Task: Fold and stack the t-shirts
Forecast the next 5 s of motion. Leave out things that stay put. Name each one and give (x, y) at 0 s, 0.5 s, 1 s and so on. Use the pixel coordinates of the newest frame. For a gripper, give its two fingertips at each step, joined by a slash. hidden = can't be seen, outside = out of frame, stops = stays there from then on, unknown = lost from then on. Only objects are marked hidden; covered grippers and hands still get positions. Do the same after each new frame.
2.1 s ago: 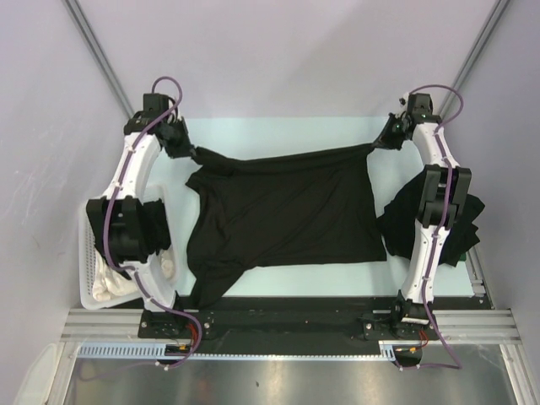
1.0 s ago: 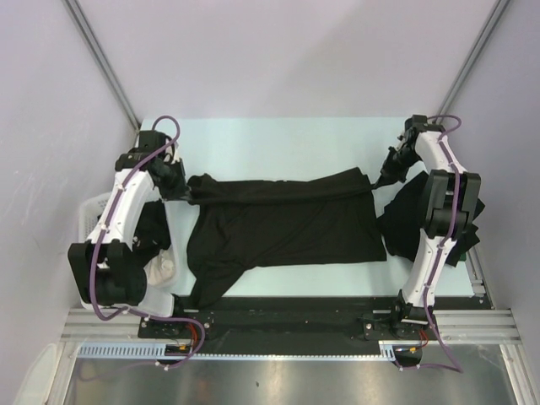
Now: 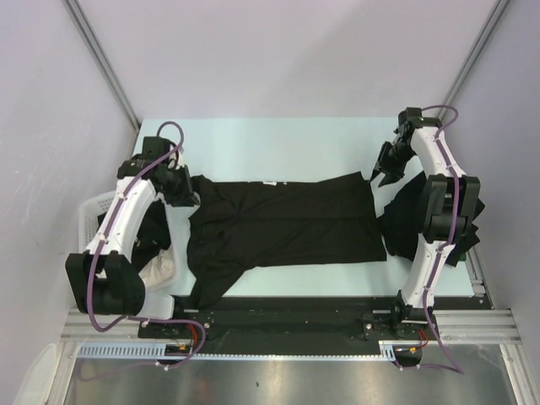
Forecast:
robot's left gripper: (195, 204)/(198, 203) (199, 192)/(202, 191) (197, 172)/(201, 171) (195, 179)/(201, 177) (199, 189)/(204, 188) (201, 189)/(201, 189) (185, 196)/(185, 196) (183, 207)/(186, 207) (187, 185)/(189, 184) (199, 189)/(201, 189) (199, 189)/(202, 188)
robot's right gripper: (370, 182)/(378, 186) (362, 168)/(370, 172) (361, 168)/(369, 172) (362, 167)/(371, 171) (362, 167)/(370, 171) (360, 167)/(368, 171) (355, 163)/(363, 167) (354, 160)/(362, 164) (355, 162)/(363, 167) (357, 168)/(365, 172) (359, 175)/(368, 179)

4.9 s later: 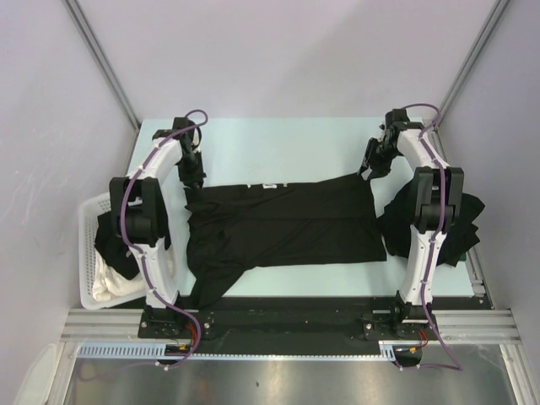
robot's right gripper: (359, 174)/(367, 178) (358, 178)/(367, 182) (358, 180)/(366, 184) (356, 185)/(359, 186) (356, 186)/(356, 186) (363, 186)/(363, 186) (367, 190)/(368, 190) (367, 179)/(372, 180) (368, 181)/(374, 182) (368, 186)/(376, 187) (368, 187)/(374, 188)

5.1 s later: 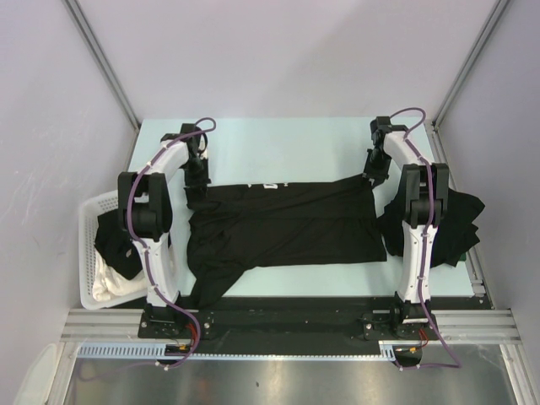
black t-shirt with white print: (275, 226) (275, 226) (275, 226) (275, 226) (275, 226) (275, 226) (275, 224) (274, 218) (273, 209) (271, 200) (270, 192)
robot's left gripper: (206, 196)/(206, 196) (206, 196)/(206, 196) (201, 193)/(202, 193) (192, 187)/(200, 186) (192, 193)/(203, 190) (199, 195)/(202, 194) (201, 193)/(201, 193) (200, 179)/(200, 179) (200, 166)/(200, 166) (200, 160)/(200, 160) (198, 150)/(198, 150)
robot's right gripper: (368, 187)/(373, 188) (369, 187)/(369, 187) (369, 187)/(369, 187) (369, 187)/(369, 187) (369, 187)/(369, 187) (369, 187)/(369, 187) (369, 186)/(369, 186) (367, 177)/(367, 177) (365, 172)/(365, 172) (362, 163)/(362, 163) (359, 154)/(359, 154)

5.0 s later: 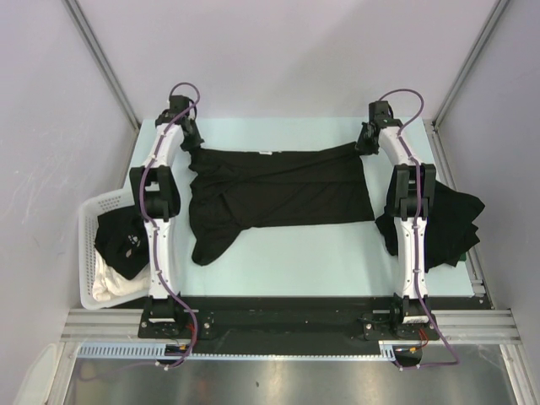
robot's left gripper: (198, 150)/(198, 150) (197, 157)/(202, 155) (190, 153)/(198, 151) (196, 201)/(206, 199) (198, 207)/(208, 205) (204, 194)/(214, 192) (198, 204)/(208, 203) (199, 206)/(208, 205) (201, 206)/(209, 205) (203, 201)/(211, 200) (208, 199)/(208, 199)
robot's right gripper: (359, 154)/(359, 154) (358, 151)/(362, 152) (360, 135)/(365, 137) (355, 134)/(361, 136) (360, 122)/(367, 124) (362, 127)/(369, 129) (364, 131)/(371, 133) (368, 131)/(376, 133) stops

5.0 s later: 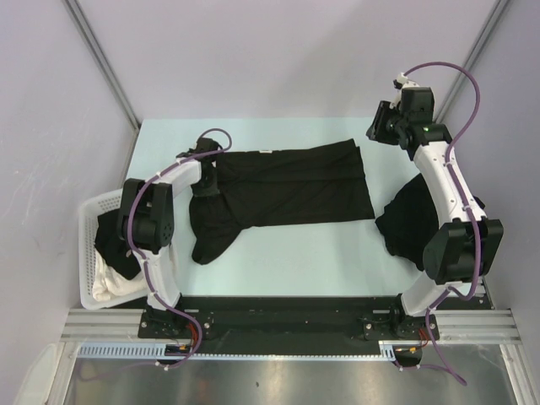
robot's left gripper: (208, 199)/(208, 199) (207, 199)/(207, 199) (203, 203)/(203, 203) (204, 215)/(208, 215) (203, 204)/(210, 203) (201, 226)/(209, 226) (199, 247)/(208, 247) (201, 254)/(212, 256) (199, 258)/(209, 260) (205, 258)/(205, 258) (210, 221)/(210, 221)
robot's right gripper: (368, 133)/(376, 135) (363, 135)/(371, 137) (357, 135)/(365, 138) (357, 135)/(365, 137) (361, 155)/(370, 157) (352, 169)/(363, 170) (352, 167)/(362, 168) (355, 165)/(366, 167) (363, 161)/(374, 163) stops

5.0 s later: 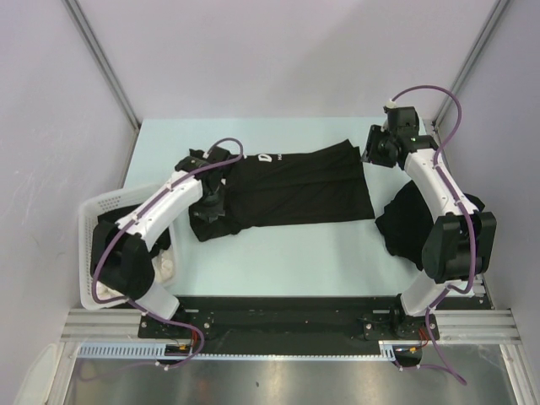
black t-shirt with white print: (275, 190) (277, 188) (277, 187) (275, 184) (275, 184) (275, 184) (275, 184) (275, 183) (275, 181) stops
robot's left gripper: (210, 220)/(210, 220) (207, 202)/(207, 202) (189, 196)/(189, 196) (183, 186)/(183, 186) (186, 185)/(186, 185) (187, 182)/(187, 182) (188, 182)/(188, 182) (188, 181)/(188, 181) (189, 175)/(189, 175) (189, 168)/(189, 168) (190, 161)/(190, 161)
robot's right gripper: (363, 159)/(374, 161) (367, 166)/(378, 168) (364, 189)/(375, 191) (361, 201)/(372, 203) (361, 210)/(372, 212) (361, 218)/(371, 219) (362, 216)/(368, 217) (366, 216)/(366, 216) (370, 202)/(370, 202) (371, 188)/(371, 188) (370, 183)/(370, 183)

